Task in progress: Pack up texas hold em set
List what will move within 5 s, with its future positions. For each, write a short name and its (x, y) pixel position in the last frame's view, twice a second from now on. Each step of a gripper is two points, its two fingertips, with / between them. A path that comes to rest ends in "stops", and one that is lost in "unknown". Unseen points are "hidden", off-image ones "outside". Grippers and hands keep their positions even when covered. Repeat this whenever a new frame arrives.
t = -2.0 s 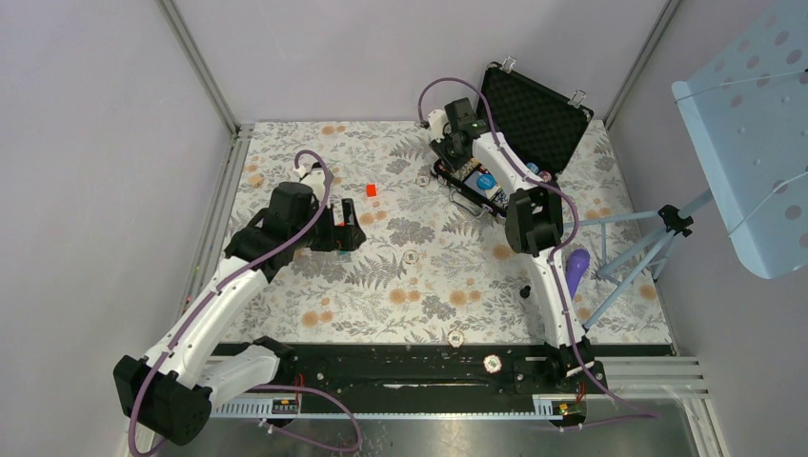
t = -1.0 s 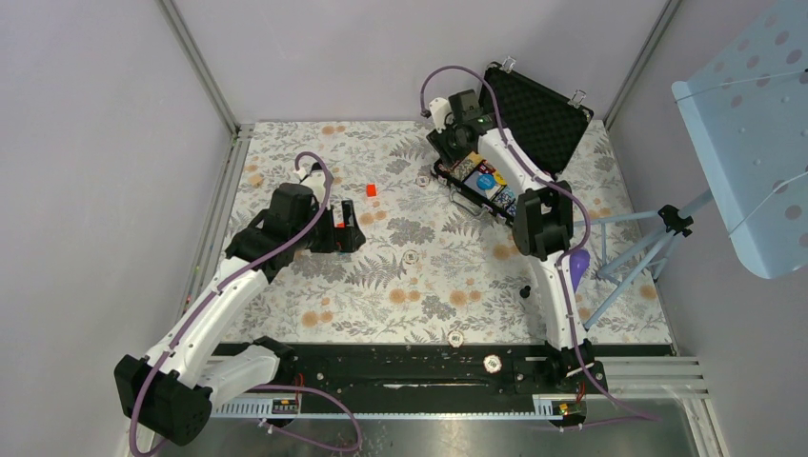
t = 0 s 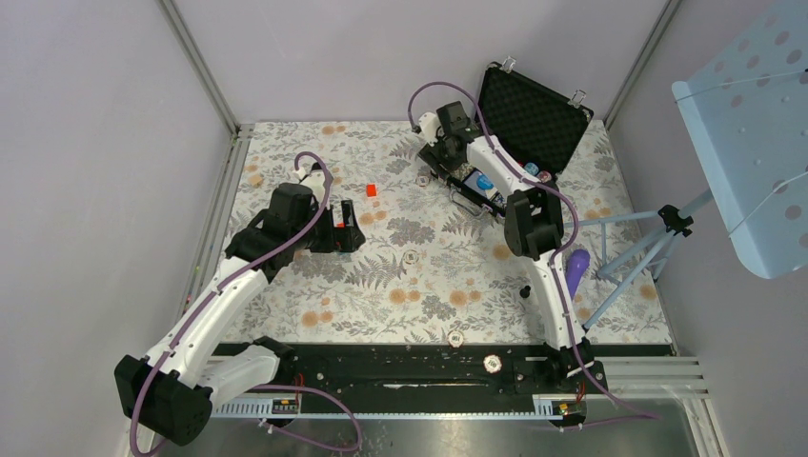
robot's right gripper: (441, 174)/(455, 158) (443, 169)/(458, 152) (447, 160)/(463, 143) (440, 167)/(455, 150) (440, 166)/(455, 150) (439, 168)/(454, 151) (441, 169)/(456, 152) (447, 162)/(462, 145) (445, 162)/(461, 145) (441, 163)/(456, 147) (428, 150)/(445, 137)

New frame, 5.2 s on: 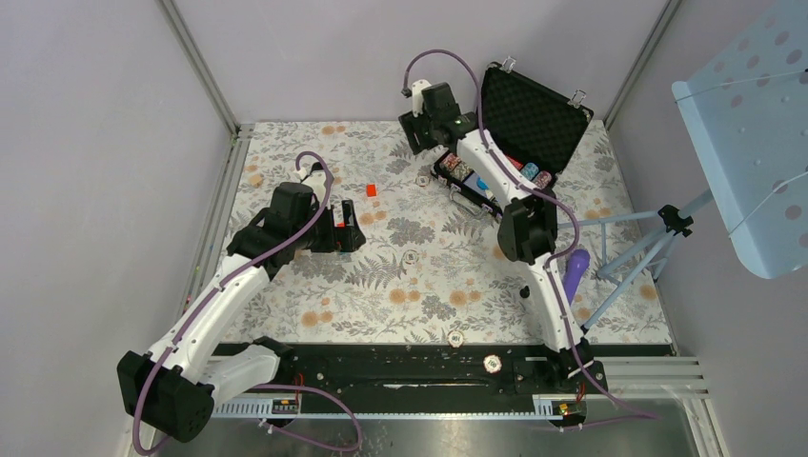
robot's left gripper: (330, 238)/(364, 238) (330, 238)/(364, 238) (330, 238)/(364, 238) (330, 238)/(363, 238) (329, 237)/(363, 237) (338, 223)/(369, 215) (377, 197)/(403, 187) (405, 168)/(425, 164) (423, 175)/(424, 175) stops
robot's right gripper: (411, 146)/(428, 137) (403, 173)/(421, 168) (405, 177)/(424, 174) (406, 183)/(424, 181) (412, 194)/(429, 193) (430, 200)/(447, 199) (464, 231)/(482, 232) (474, 239)/(492, 238) (473, 245)/(492, 244) stops

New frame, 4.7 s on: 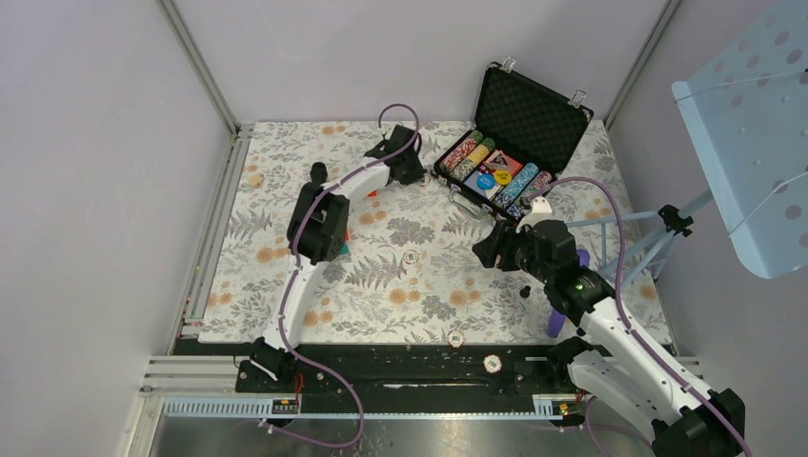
white poker chip: (423, 179) hidden hidden hidden (437, 235) (437, 235) (437, 235) (437, 235) (437, 235) (437, 235) hidden
robot's left gripper: (422, 177)/(422, 177) (424, 183)/(425, 183) (423, 201)/(423, 201) (434, 229)/(435, 229) (438, 273)/(439, 273) (408, 236)/(423, 235) (319, 224)/(353, 220) (307, 228)/(344, 225) (302, 230)/(340, 226) stops
robot's right gripper: (473, 247)/(492, 246) (476, 248)/(495, 247) (478, 249)/(497, 248) (483, 253)/(501, 252) (485, 254)/(503, 254) (462, 234)/(483, 235) (428, 196)/(451, 194) (437, 201)/(461, 195) (438, 210)/(455, 202) (440, 207)/(450, 201) (444, 207)/(447, 203)

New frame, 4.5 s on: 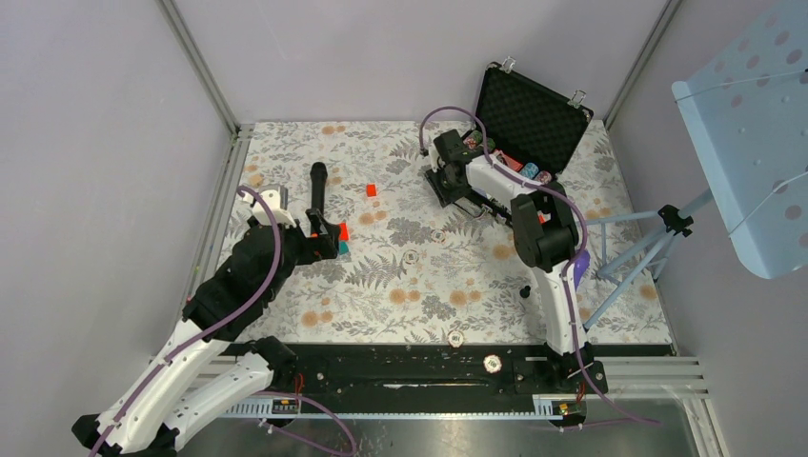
black poker chip case: (513, 141) (500, 152) (487, 164) (471, 177) (453, 197) (443, 217) (443, 217) (443, 217) (443, 217) (448, 200) (450, 194)
white poker chip: (437, 235) hidden hidden hidden hidden hidden hidden (420, 293) stops
white poker chip: (410, 258) (410, 258) (410, 258) (410, 258) hidden hidden hidden (404, 290) stops
robot's right gripper: (441, 206)/(450, 201) (442, 208)/(446, 204) (422, 230)/(423, 228) (420, 248)/(421, 246) (415, 279)/(415, 277) (416, 303)/(416, 301) (418, 299)/(418, 297) (423, 287)/(423, 287) (424, 287)/(424, 287) (423, 269)/(423, 269) (423, 260)/(423, 260)

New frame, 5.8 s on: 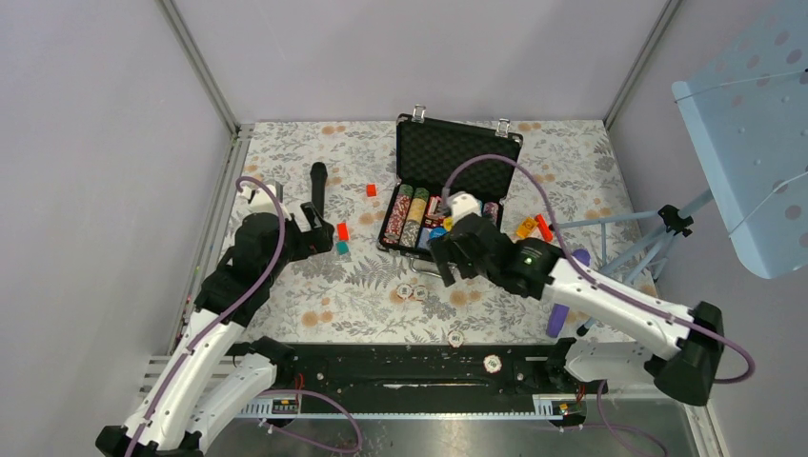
robot's left gripper: (294, 234)/(331, 226) (302, 238)/(338, 231) (305, 238)/(341, 231) (308, 239)/(343, 232) (308, 239)/(344, 232) (308, 239)/(343, 233) (312, 238)/(348, 233) stops
robot's right gripper: (442, 266)/(475, 248) (475, 302)/(512, 304) (473, 345)/(509, 350) (473, 352)/(504, 354) (478, 363)/(508, 364) (478, 366)/(504, 367) (483, 367)/(504, 367) (488, 367)/(504, 367) (487, 367)/(503, 366) (486, 362)/(503, 361) (478, 355)/(498, 353)

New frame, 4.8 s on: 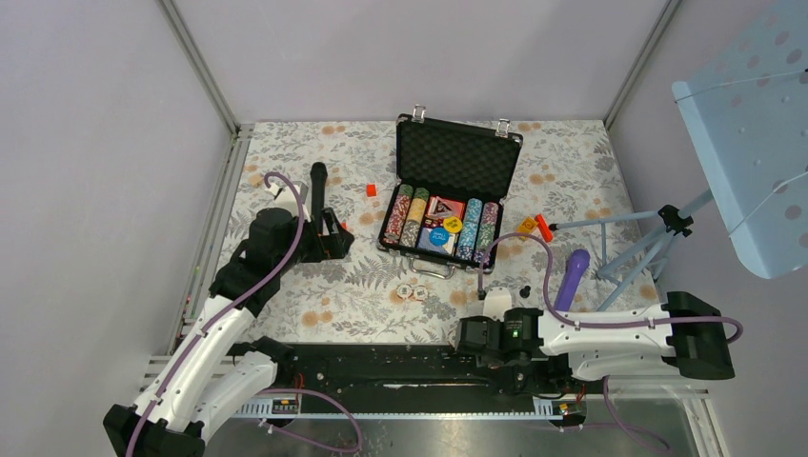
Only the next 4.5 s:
robot's left gripper: (318, 238)/(352, 235) (318, 238)/(352, 236) (318, 239)/(353, 236) (318, 239)/(353, 236) (318, 239)/(353, 236) (318, 239)/(353, 236) (319, 239)/(353, 236) (319, 239)/(353, 236) (319, 239)/(353, 237) (357, 250)/(380, 243)
robot's right gripper: (482, 357)/(498, 355) (485, 358)/(510, 356) (487, 360)/(510, 356) (489, 361)/(507, 358) (488, 358)/(500, 356) (478, 352)/(502, 349) (481, 352)/(503, 350) (481, 352)/(498, 351) (479, 343)/(496, 341) (450, 312)/(464, 303)

